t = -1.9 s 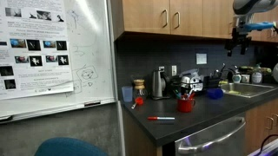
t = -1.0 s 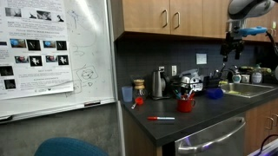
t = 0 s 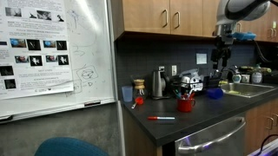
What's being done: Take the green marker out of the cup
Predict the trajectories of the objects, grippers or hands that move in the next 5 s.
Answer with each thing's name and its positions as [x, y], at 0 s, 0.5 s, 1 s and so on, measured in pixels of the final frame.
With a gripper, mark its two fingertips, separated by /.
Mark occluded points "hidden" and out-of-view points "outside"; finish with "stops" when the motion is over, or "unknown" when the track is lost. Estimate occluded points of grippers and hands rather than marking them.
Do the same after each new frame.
gripper: [224, 67]/[215, 69] [220, 69]/[212, 71] [205, 74]/[199, 78] [194, 79]/[188, 84] [191, 84]/[185, 88] [190, 87]/[184, 92] [190, 91]/[185, 96] stops

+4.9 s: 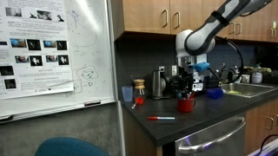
green marker: [182, 99] [182, 100] [181, 100] [181, 101] [181, 101] [182, 101] [182, 102] [182, 103] [180, 98] [177, 89] [174, 85]
gripper: [190, 92]/[184, 96] [187, 95]/[182, 99] [184, 98]/[182, 100] [182, 98]/[182, 98] [181, 96]/[180, 97] [180, 95]/[177, 98] [176, 98]/[175, 99] [175, 98]/[175, 99] [174, 96]/[173, 96] [171, 84]/[170, 85] [165, 76]/[165, 76]

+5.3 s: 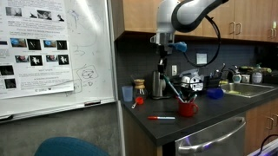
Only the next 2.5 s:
green marker: [172, 86] [173, 99] [172, 109] [169, 115] [166, 118] [166, 118]
gripper: [162, 77]/[162, 78] [161, 90]/[161, 91] [162, 103]/[162, 104] [159, 109]/[158, 111] [157, 106]/[156, 112] [161, 98]/[157, 104]

